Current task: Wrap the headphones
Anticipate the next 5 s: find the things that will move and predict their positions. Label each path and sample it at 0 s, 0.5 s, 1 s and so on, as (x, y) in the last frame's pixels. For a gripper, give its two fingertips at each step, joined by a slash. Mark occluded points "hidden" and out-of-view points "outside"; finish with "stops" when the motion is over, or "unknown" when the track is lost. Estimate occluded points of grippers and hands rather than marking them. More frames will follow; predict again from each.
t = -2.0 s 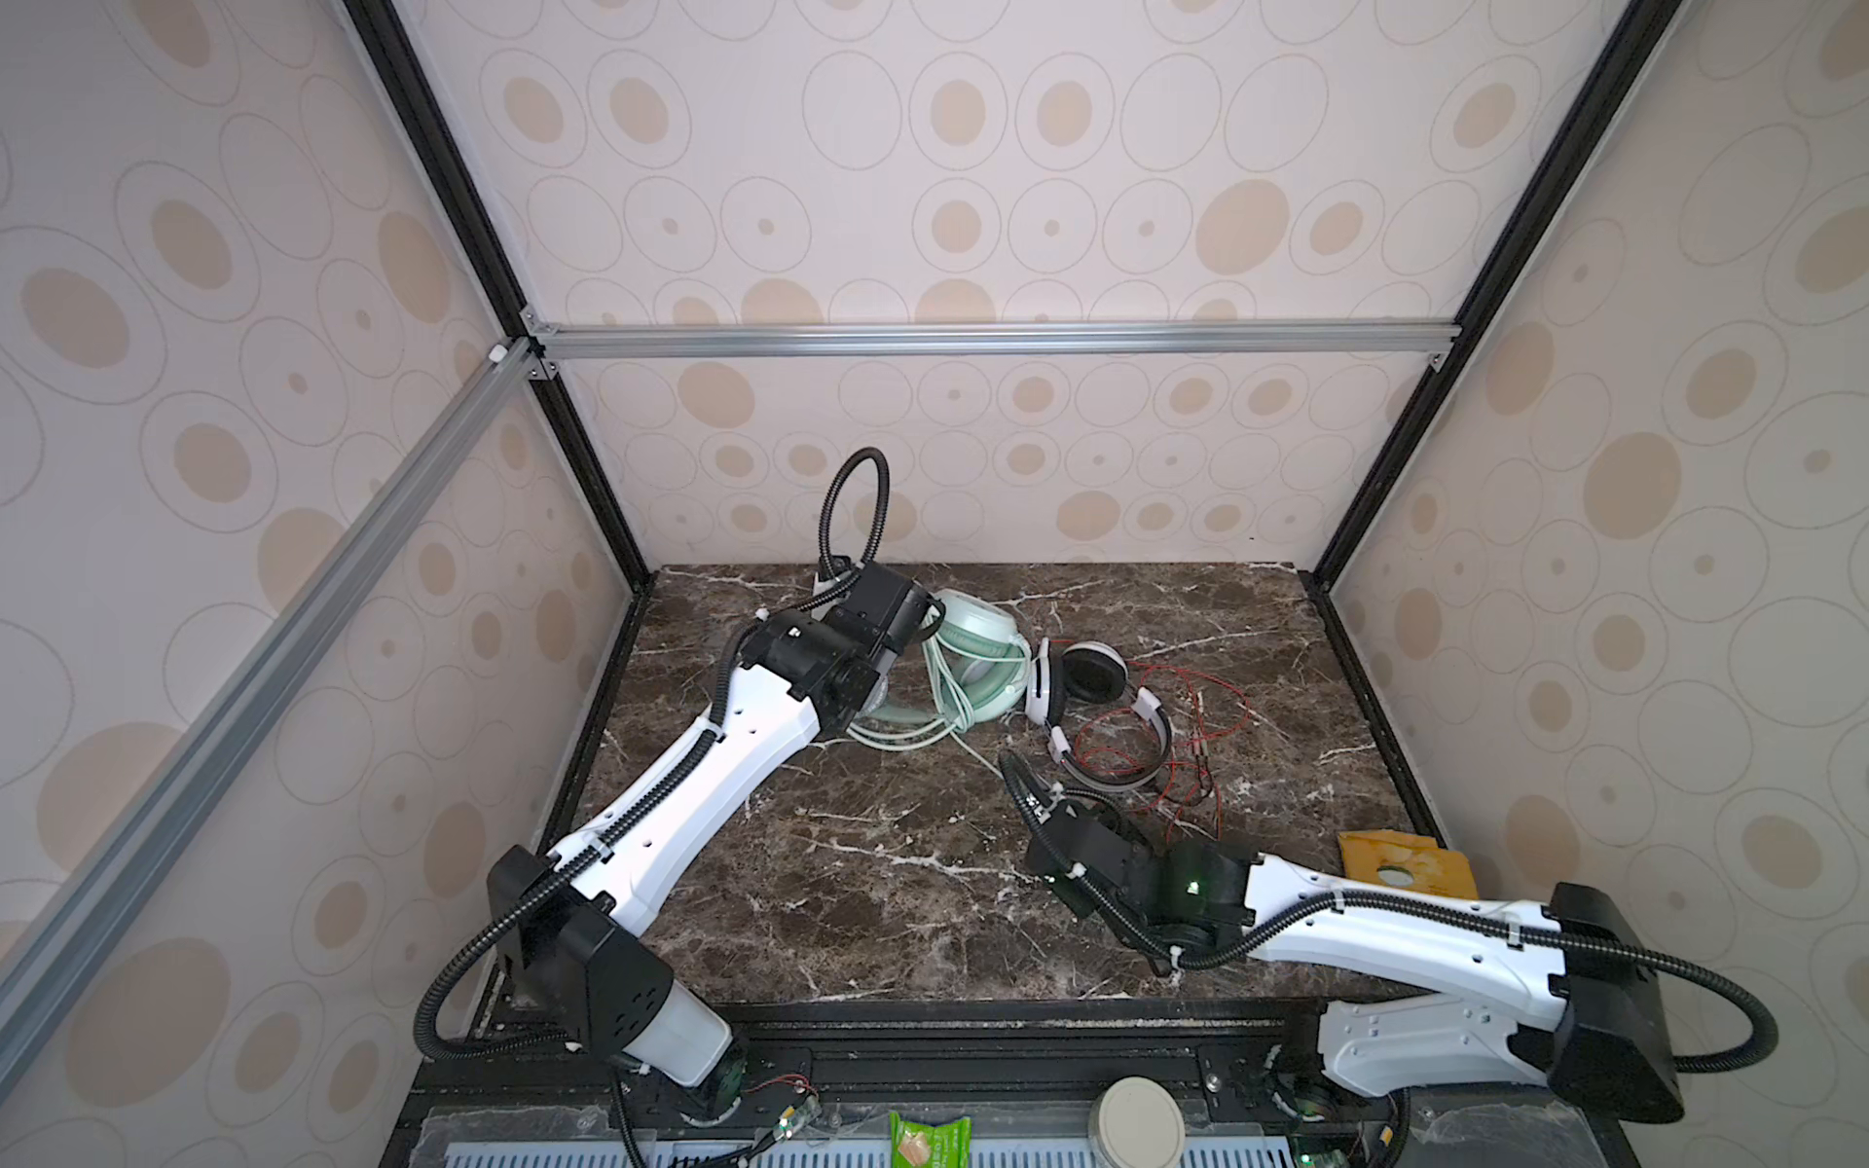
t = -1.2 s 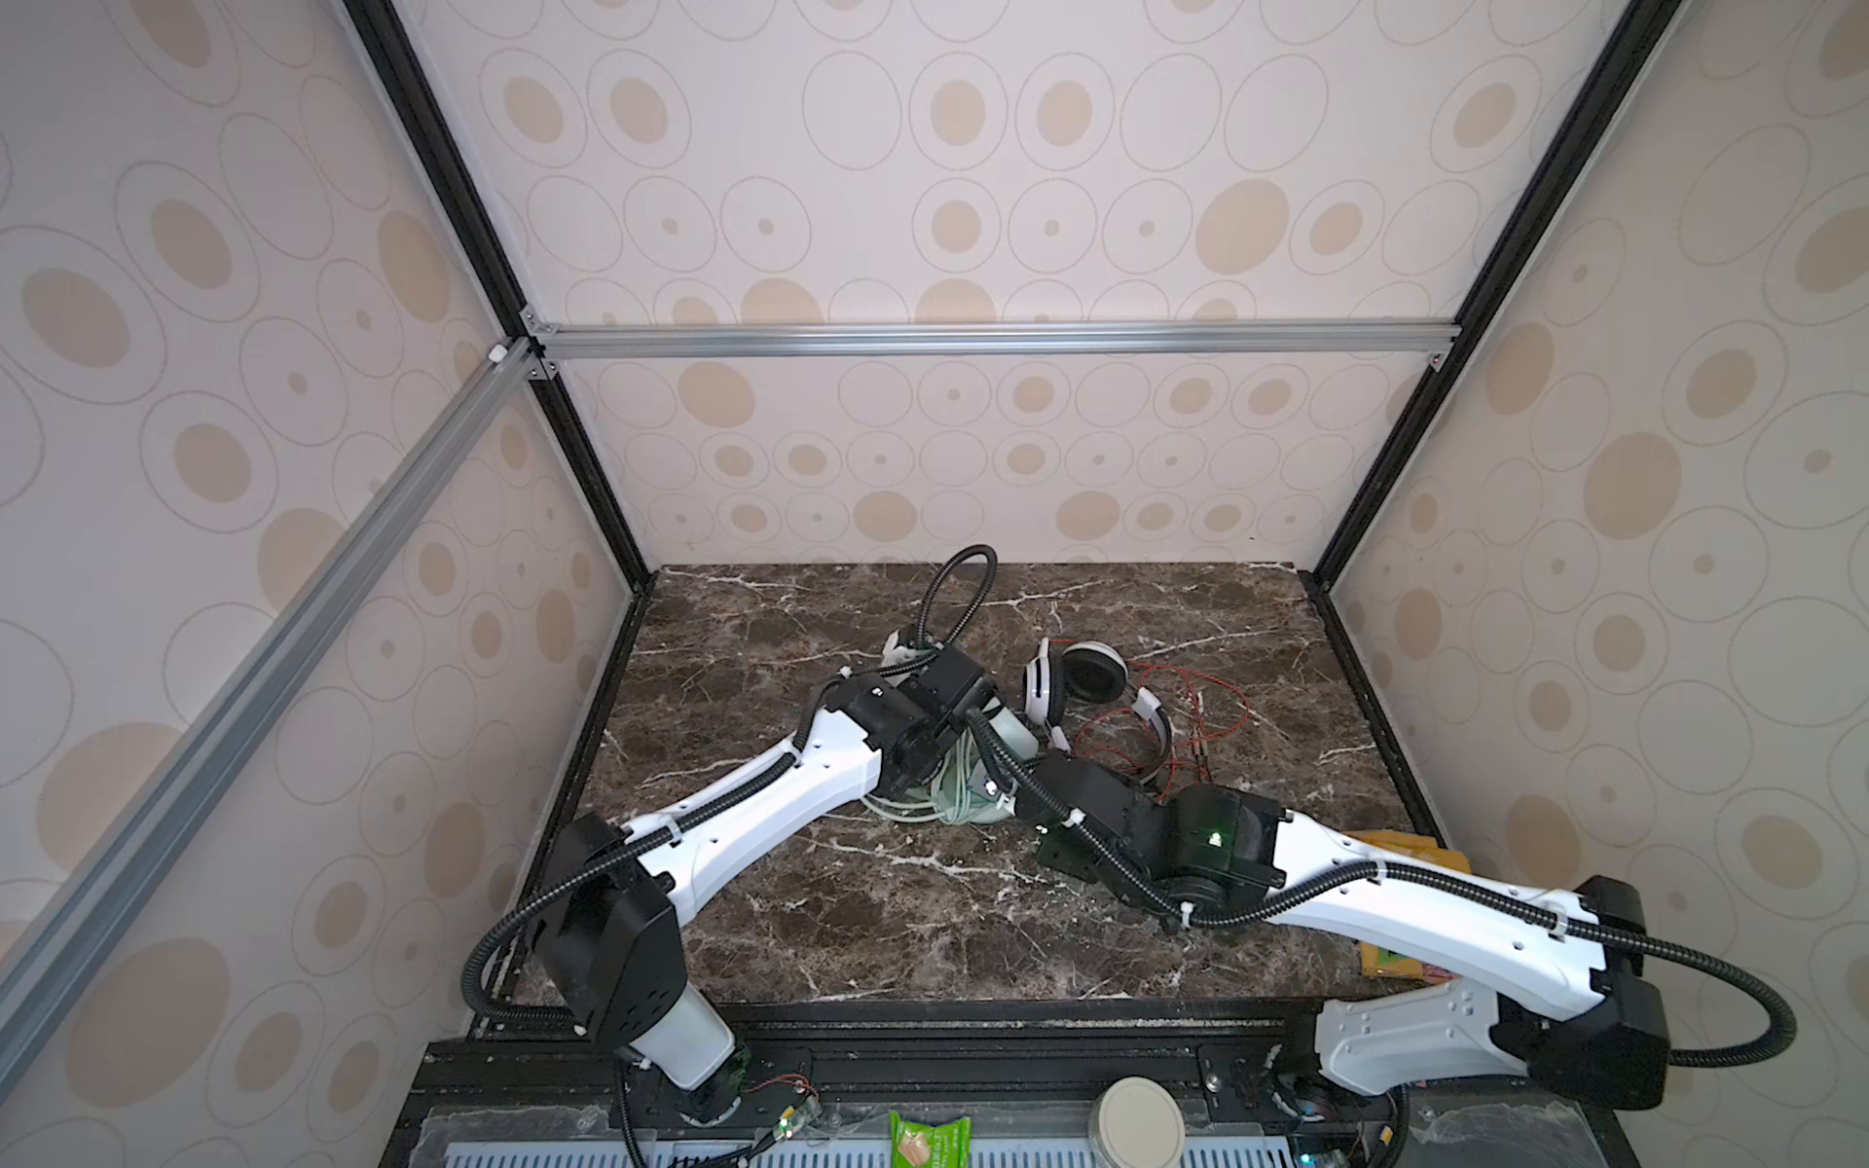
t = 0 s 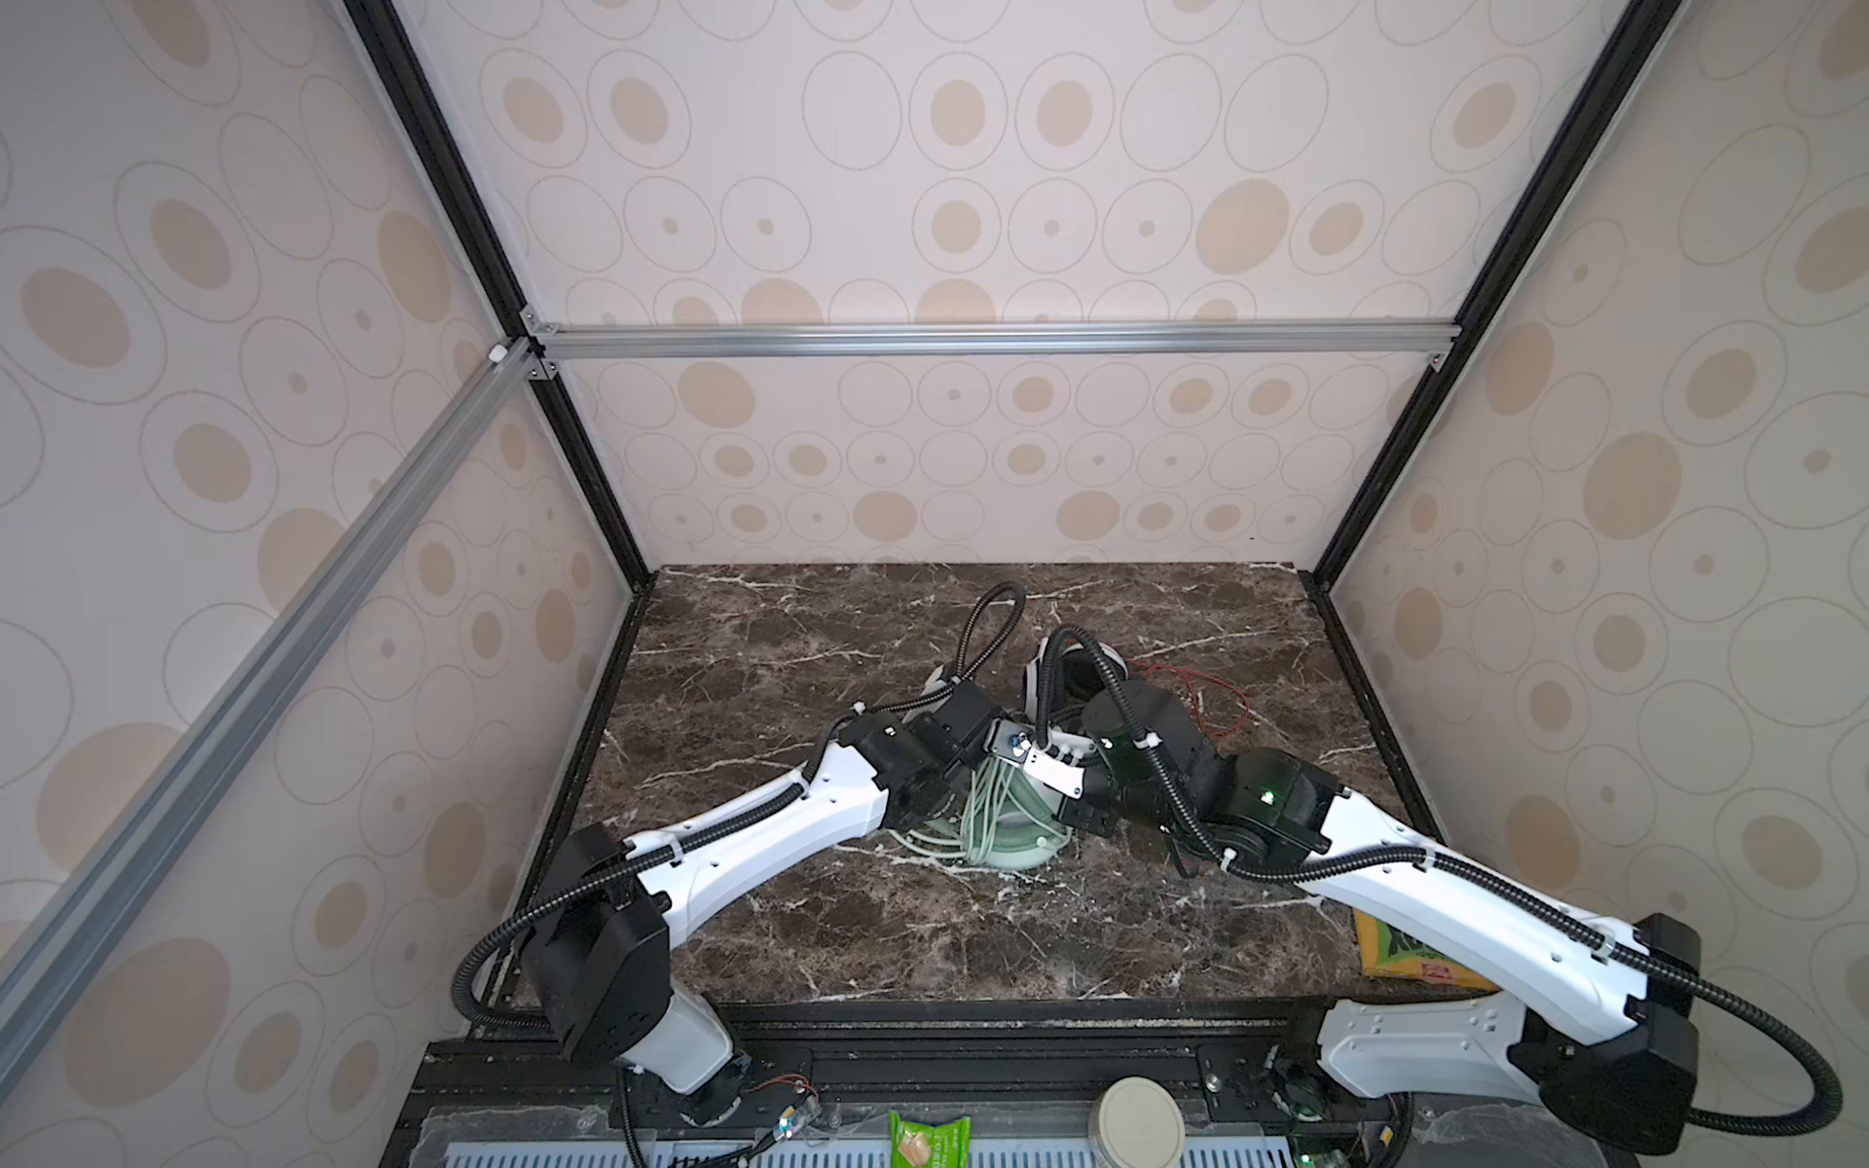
mint green headphones with cable: (987, 812) (999, 814) (1005, 832) (1003, 825) (975, 775) (932, 706) (871, 671) (805, 665) stops
robot's left gripper: (893, 740)/(894, 741) (905, 745)/(907, 747) (916, 754)/(918, 755) (918, 765)/(920, 766) (892, 759)/(893, 760) (857, 690)/(859, 690) (775, 677)/(776, 677) (730, 696)/(732, 695) (724, 697)/(736, 694) (712, 671)/(744, 662) (873, 559)/(923, 558)
robot's right gripper: (1038, 753)/(1040, 748) (1041, 722)/(1043, 717) (1028, 720)/(1035, 707) (1063, 747)/(1081, 727) (1092, 753)/(1122, 738) (1097, 772)/(1127, 760) (1094, 769)/(1124, 758) (1092, 768)/(1122, 757) (1092, 768)/(1122, 757) (1090, 770)/(1120, 758) (1111, 738)/(1145, 731)

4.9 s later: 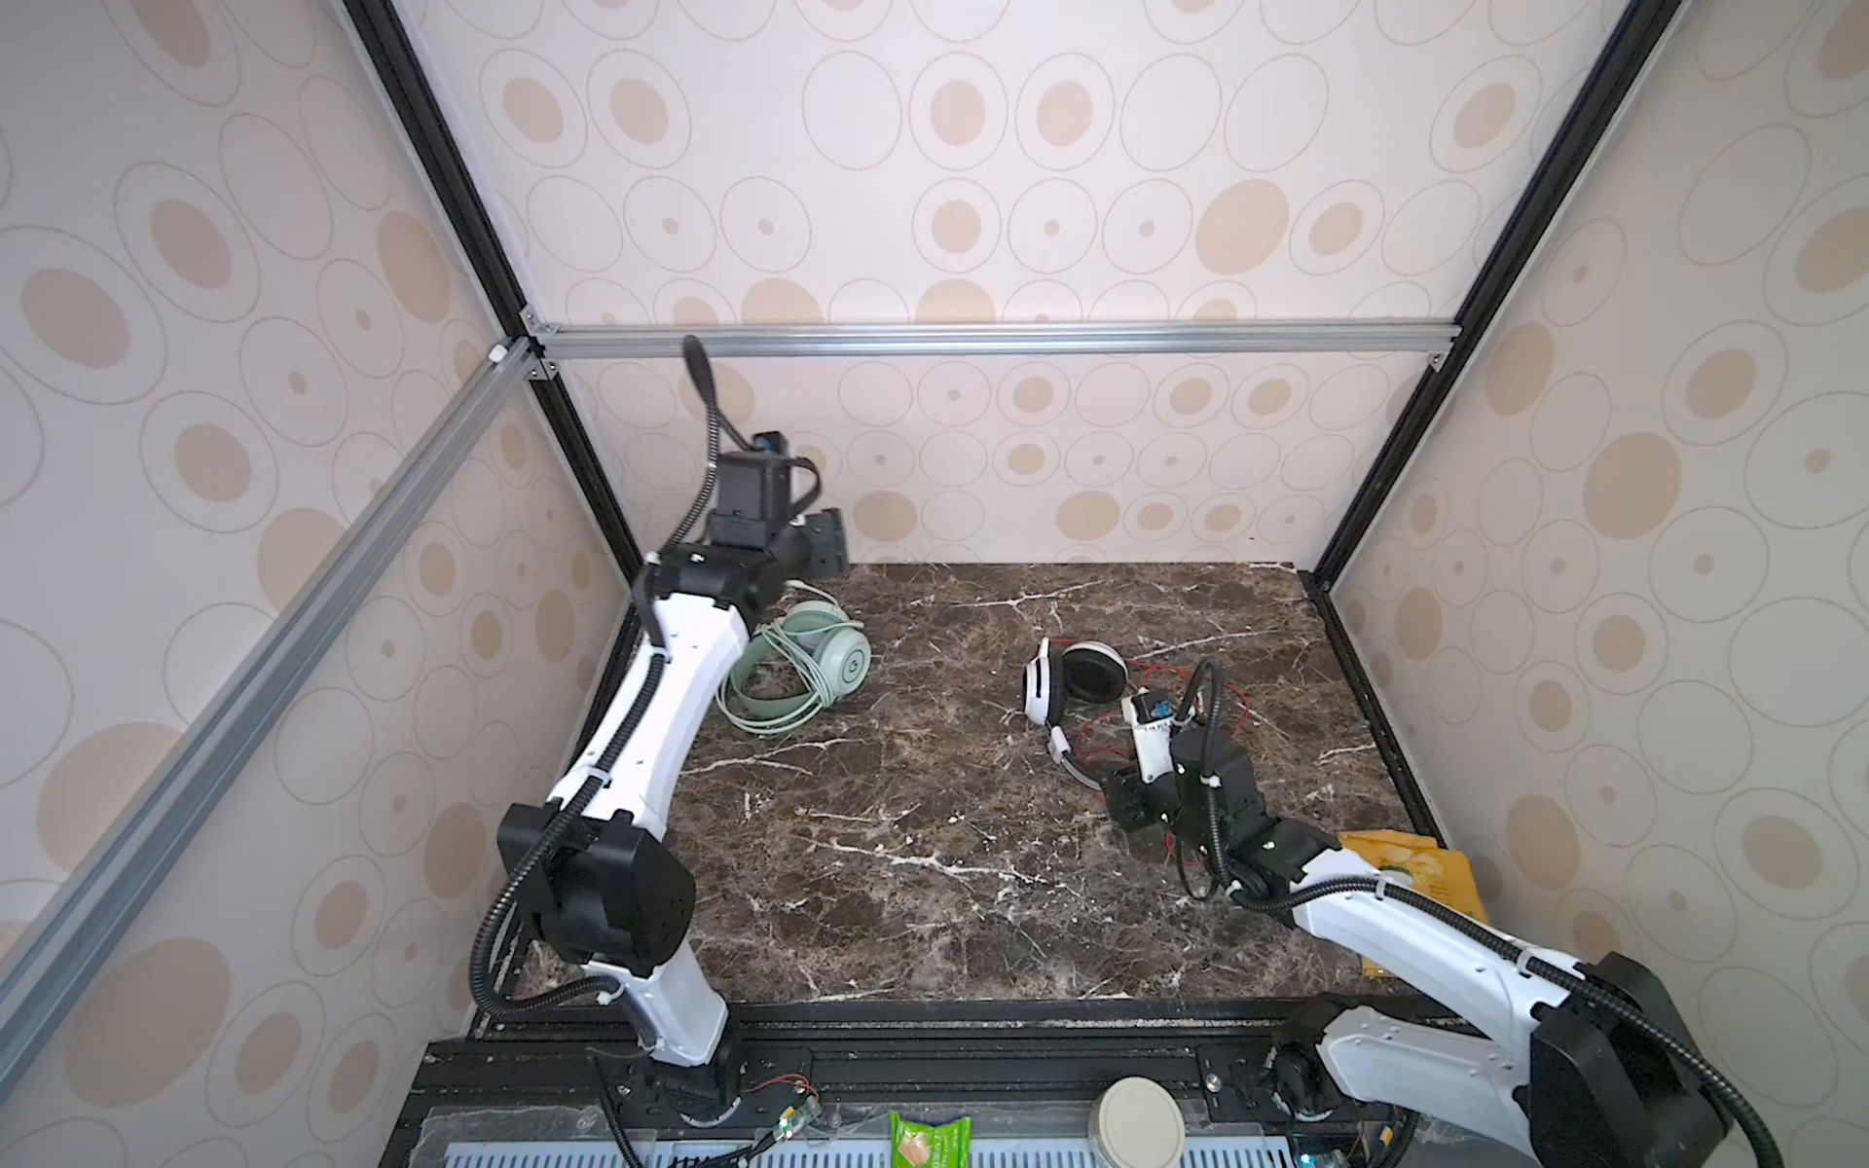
white and black headphones with red cable: (1095, 712) (1095, 712) (1092, 712) (1082, 709) (1072, 709) (1044, 712) (1045, 721) (1049, 720) (1051, 718) (1053, 724) (1058, 739)
robot's left gripper: (793, 541)/(845, 533) (956, 645)/(1003, 653) (952, 622)/(994, 621) (928, 610)/(968, 606) (927, 615)/(967, 610) (928, 623)/(970, 619) (925, 631)/(968, 627) (975, 679)/(1021, 682) (964, 736)/(1012, 733) (973, 762)/(1021, 754) (966, 776)/(1005, 766)
robot's right gripper: (1097, 762)/(1130, 751) (1121, 667)/(1157, 669) (1084, 659)/(1120, 642) (1078, 672)/(1108, 650) (1084, 672)/(1110, 663) (1081, 683)/(1112, 697) (1083, 718)/(1121, 756) (1111, 703)/(1163, 731) (1088, 719)/(1137, 735) (1102, 750)/(1149, 764) (1130, 742)/(1179, 756)

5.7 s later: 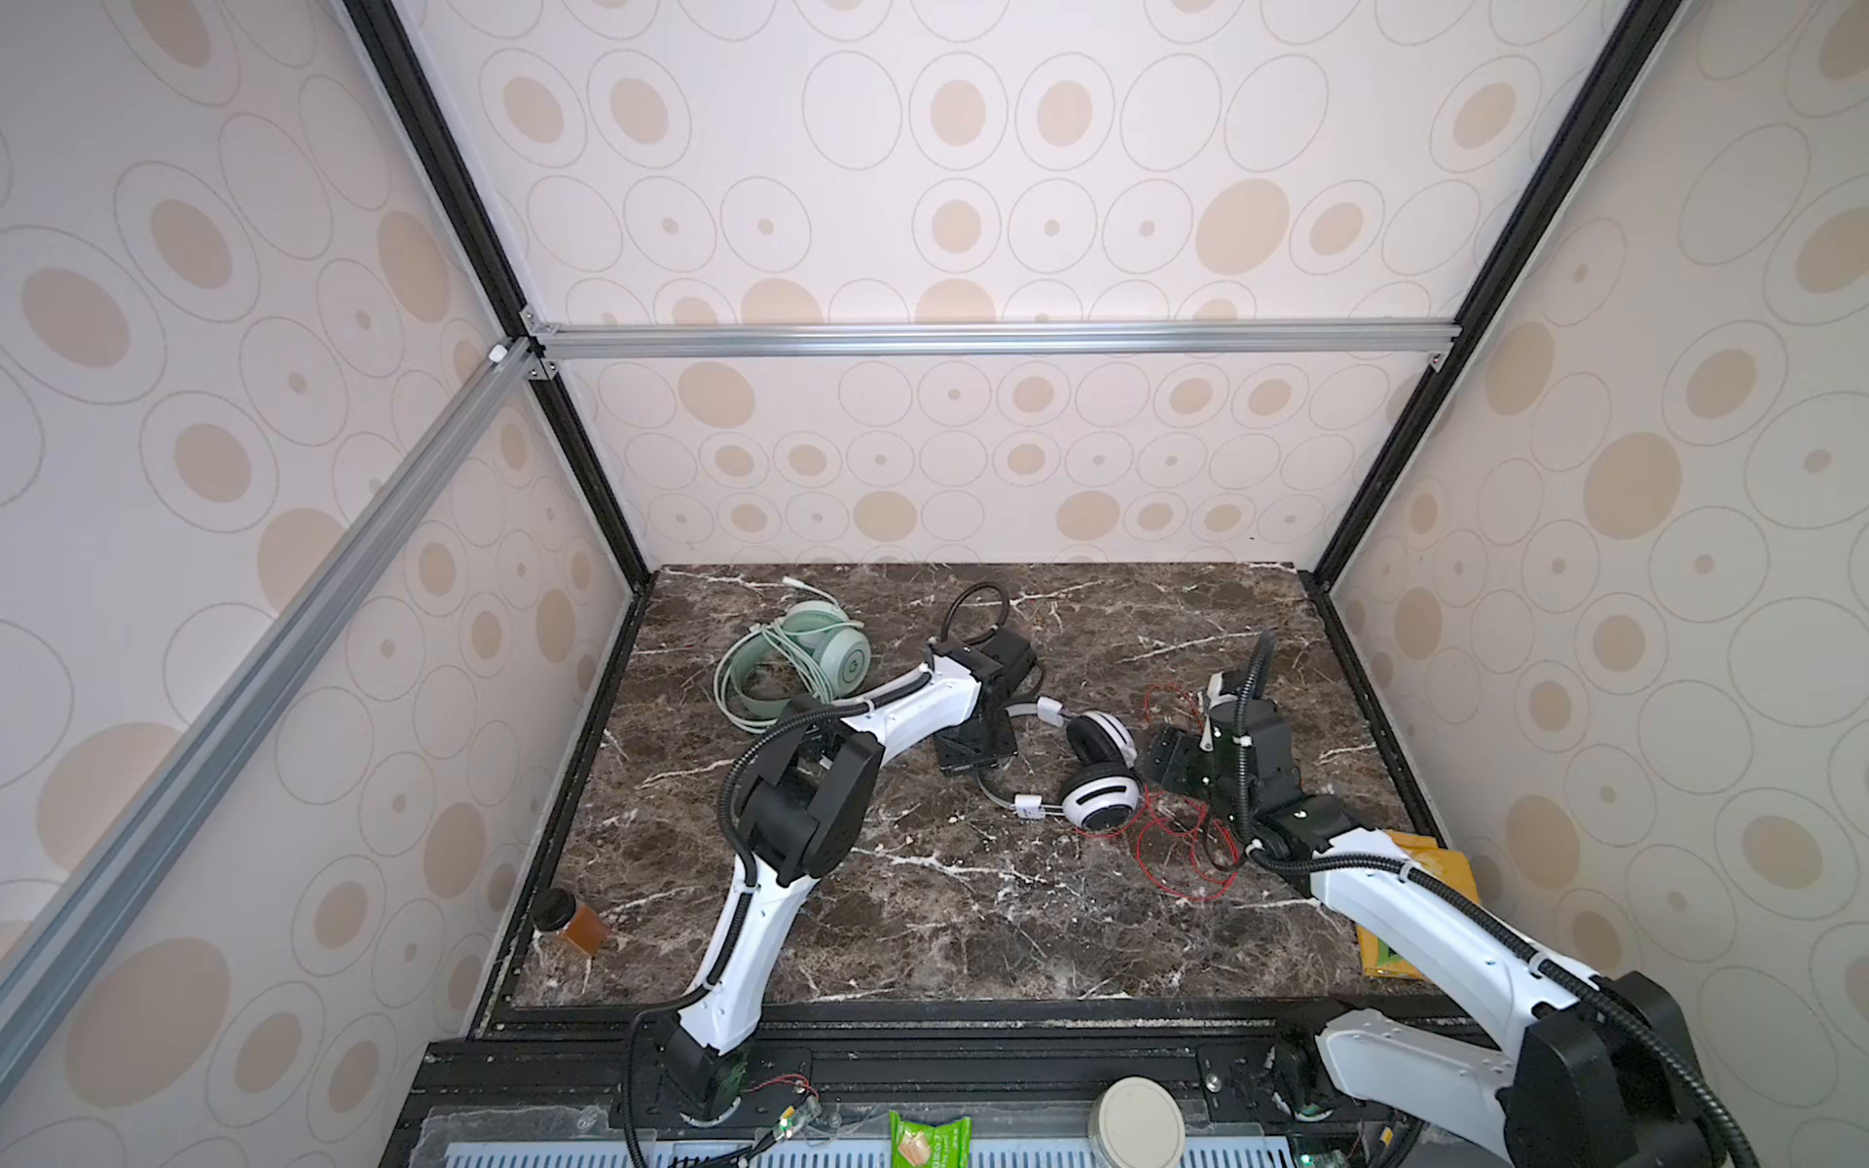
white and black headphones with red cable: (1066, 762) (1013, 736) (984, 720) (985, 664) (948, 604) (933, 599) (913, 584) (903, 578) stops
robot's left gripper: (978, 771)/(980, 770) (931, 747)/(932, 747) (904, 719)/(905, 719) (898, 668)/(899, 668) (853, 622)/(855, 621) (832, 614)/(833, 613) (815, 610)/(816, 609) stops
robot's right gripper: (1149, 733)/(1199, 747) (1133, 739)/(1180, 747) (1114, 756)/(1159, 759) (1127, 756)/(1176, 757) (1144, 761)/(1194, 767) (1128, 764)/(1174, 772) (1111, 711)/(1144, 720) (1109, 720)/(1142, 728) (1085, 733)/(1115, 736) (1060, 744)/(1091, 740) (1041, 761)/(1069, 751)

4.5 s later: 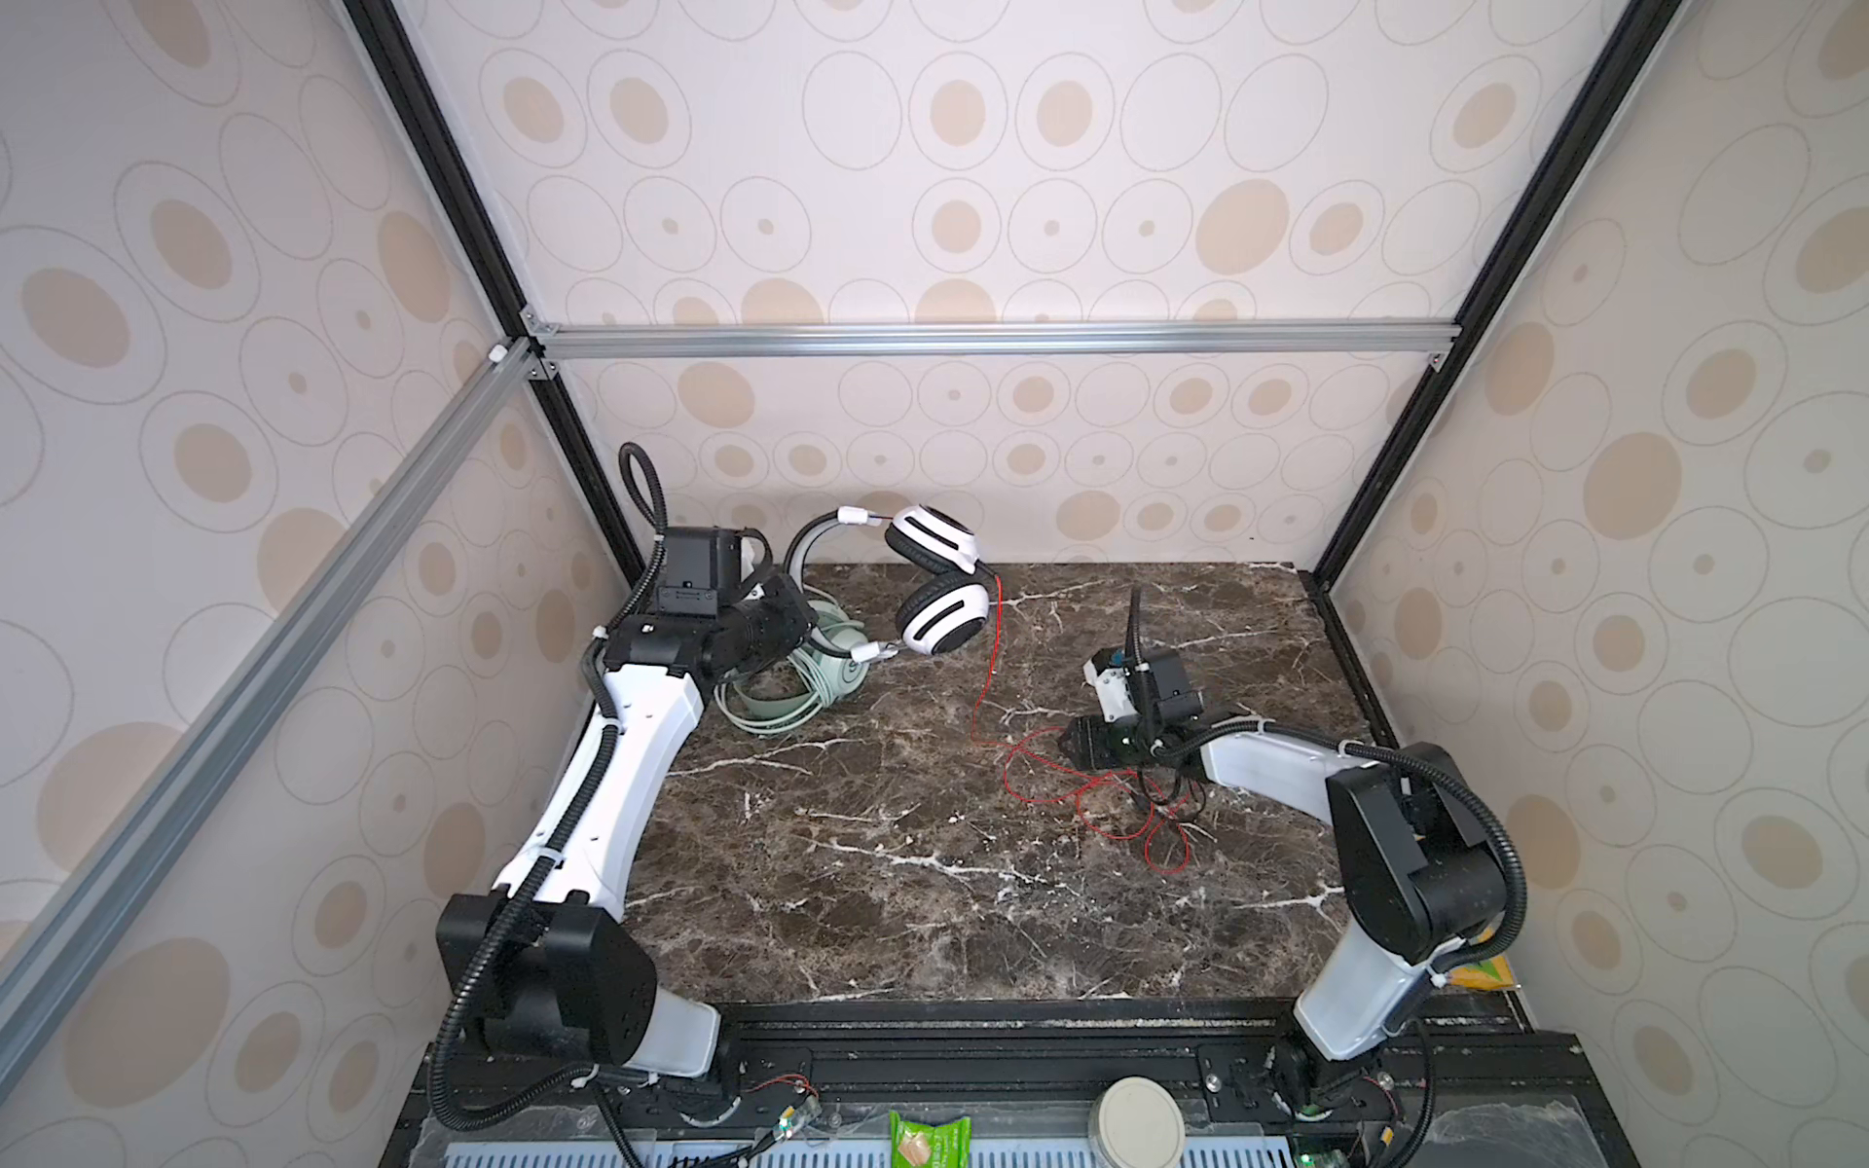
white and black headphones with red cable: (897, 578) (894, 575) (893, 575) (891, 573) (889, 577) (871, 585) (830, 585) (844, 591) (943, 656) (998, 697) (1035, 728)
robot's left gripper: (813, 615)/(814, 614) (812, 614)/(813, 613) (812, 613)/(812, 613) (810, 611)/(811, 610) (810, 617)/(811, 616) (789, 621)/(790, 620) (751, 628)/(752, 627) (747, 627)/(748, 626) (865, 660)/(866, 660) (917, 676)/(918, 676) (949, 683)/(950, 683)
robot's right gripper: (1060, 744)/(1091, 740) (1041, 761)/(1069, 752) (1056, 780)/(1080, 771) (1075, 780)/(1076, 779) (1077, 755)/(1078, 754) (1145, 745)/(1145, 745) (1197, 751)/(1198, 751) (1170, 759)/(1171, 758) (1077, 720)/(1077, 719) (1079, 564)/(1079, 564) (1121, 491)/(1122, 491)

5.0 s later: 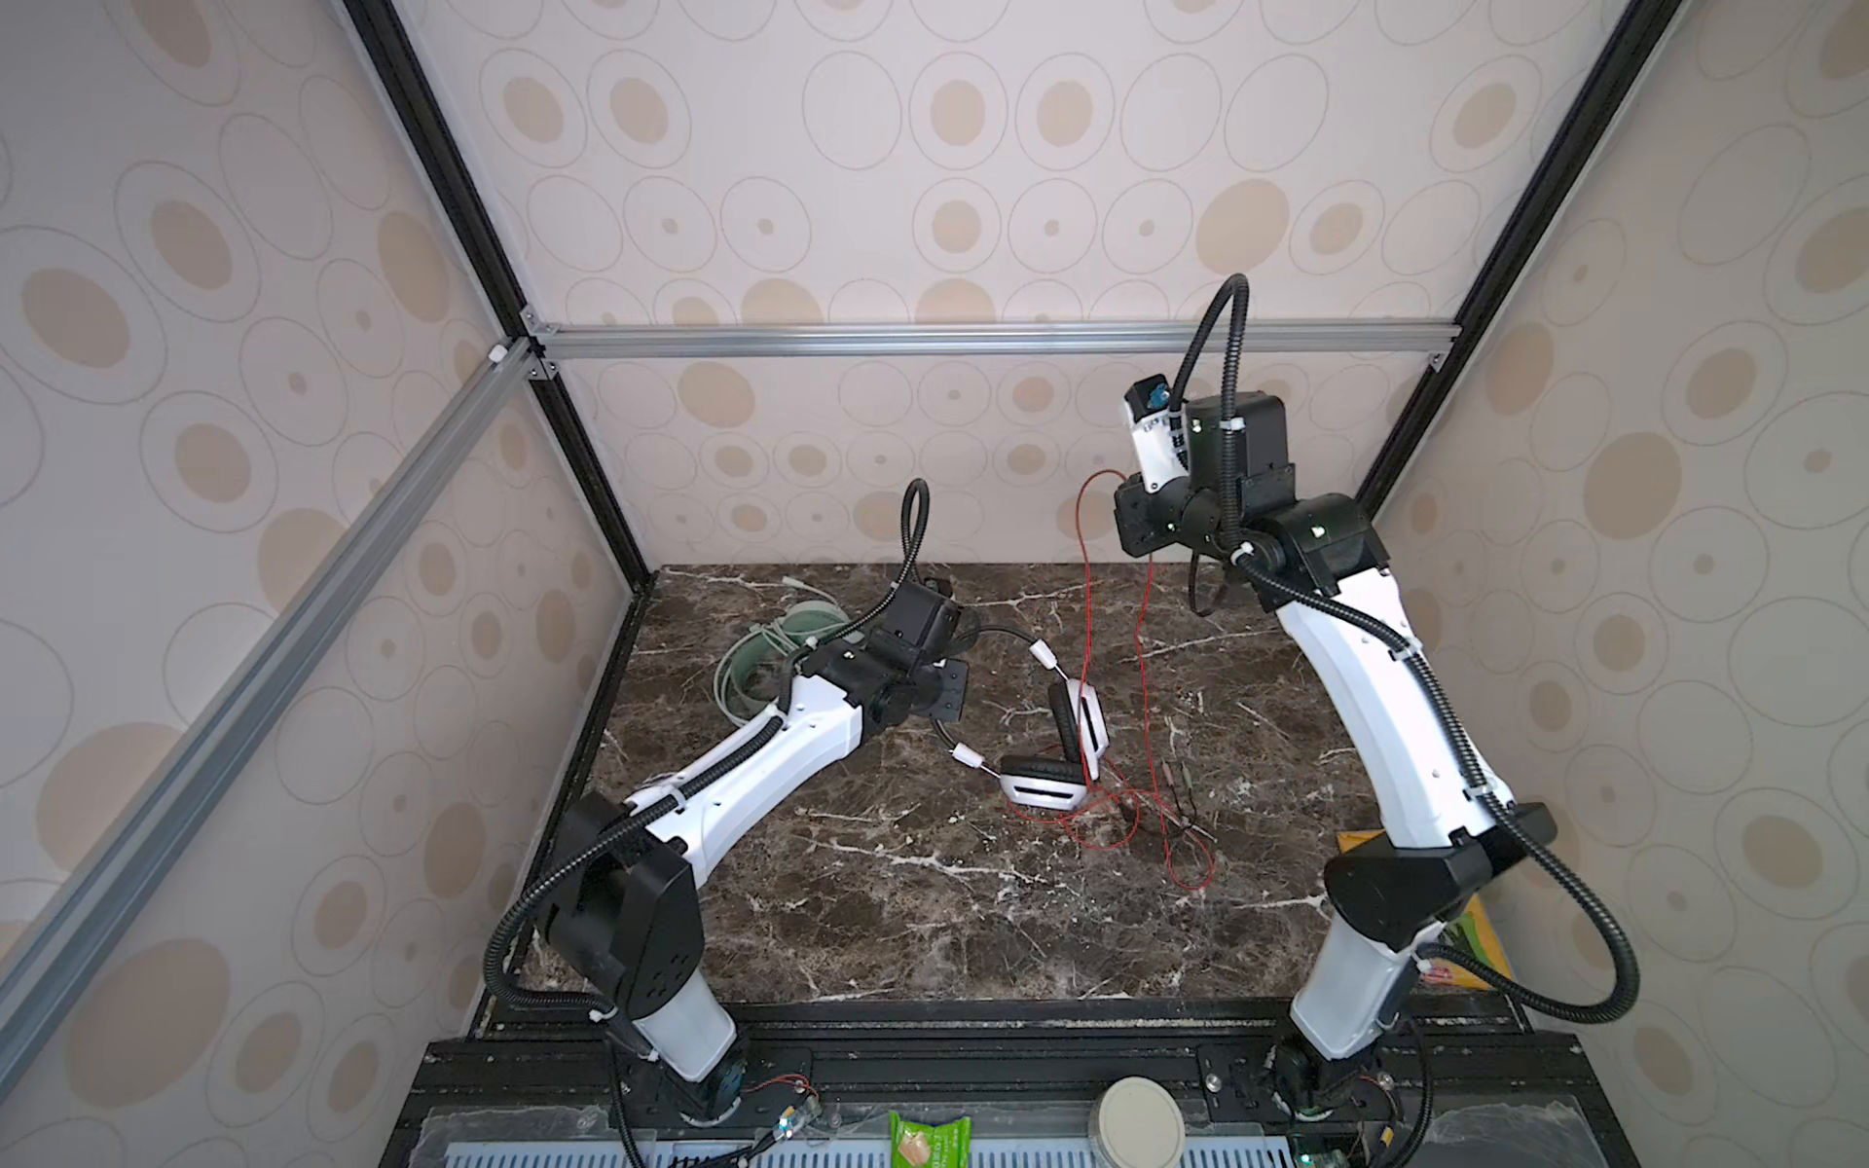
white and black headphones with red cable: (1034, 727) (1048, 736) (1043, 736) (1014, 643) (983, 544) (971, 521) (959, 504) (940, 498) (917, 511) (905, 551) (938, 591)
robot's left gripper: (947, 682)/(948, 682) (966, 689)/(967, 689) (957, 690)/(959, 690) (952, 684)/(954, 684) (876, 530)/(878, 529) (853, 512)/(854, 511) (845, 500)/(846, 499) (829, 496)/(830, 496) (831, 552)/(832, 551) (808, 590)/(809, 589) (842, 609)/(843, 609)
robot's right gripper: (1125, 489)/(1125, 489) (1103, 536)/(1125, 530) (1129, 686)/(1173, 678) (1111, 725)/(1151, 720) (1108, 738)/(1145, 741) (1015, 745)/(1043, 738) (999, 717)/(1020, 707) (999, 706)/(999, 706) (997, 789)/(998, 789) (1046, 838)/(1047, 837) (1024, 853)/(1024, 853)

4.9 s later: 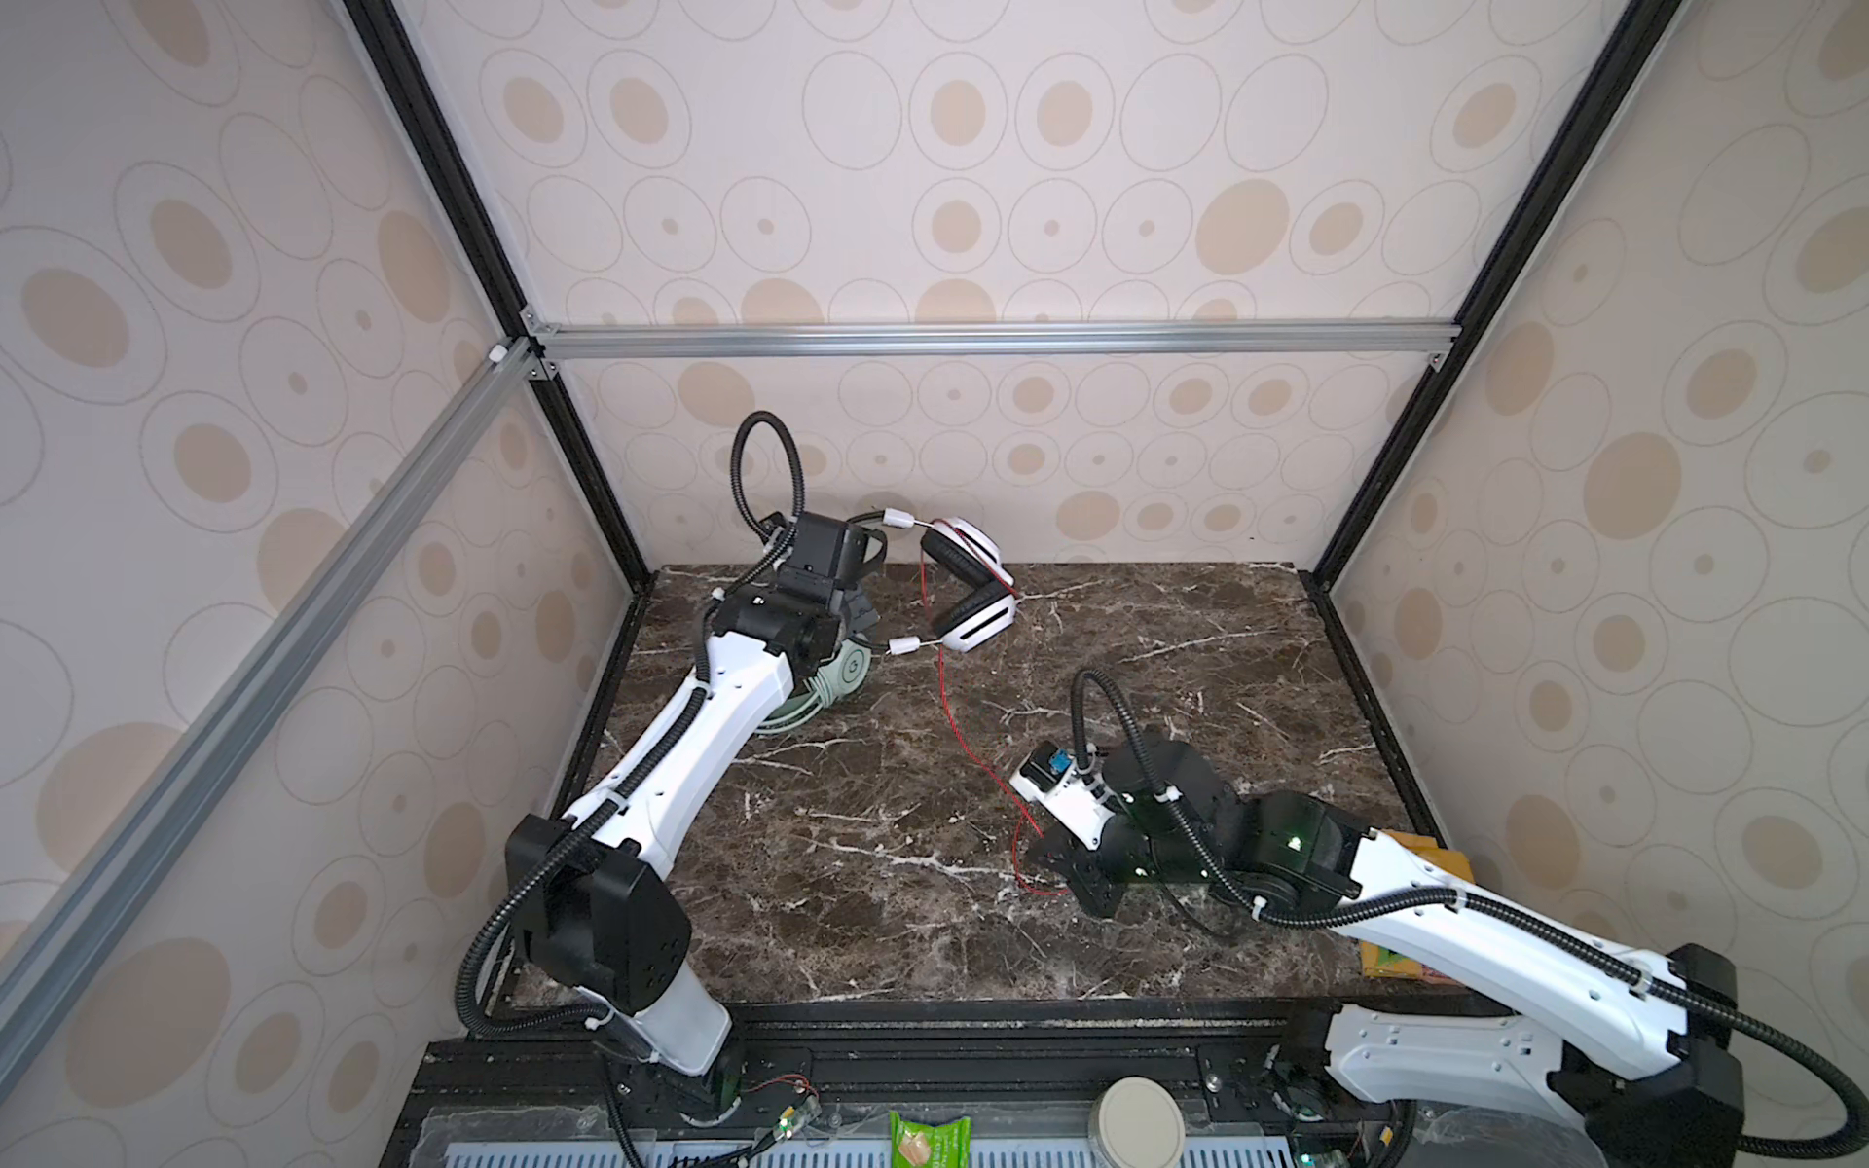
white and black headphones with red cable: (937, 584) (942, 640) (972, 723) (1002, 775) (994, 739) (978, 680) (961, 622) (965, 588) (964, 578) (950, 577) (940, 581)
robot's left gripper: (836, 607)/(838, 606) (833, 628)/(834, 627) (884, 718)/(885, 718) (906, 738)/(908, 739) (910, 730)/(912, 730) (869, 688)/(871, 688) (842, 622)/(843, 622) (851, 579)/(852, 578) (849, 572)/(850, 572) (835, 573)/(837, 573) (813, 576)/(815, 575)
robot's right gripper: (1030, 851)/(1030, 851) (1052, 789)/(1052, 788) (1074, 722)/(1075, 722) (1071, 699)/(1071, 699) (1074, 710)/(1074, 710) (1056, 751)/(1085, 742) (1062, 778)/(1092, 767) (1038, 765)/(1065, 758) (972, 785)/(993, 778) (1026, 758)/(1026, 758) (1175, 651)/(1228, 653)

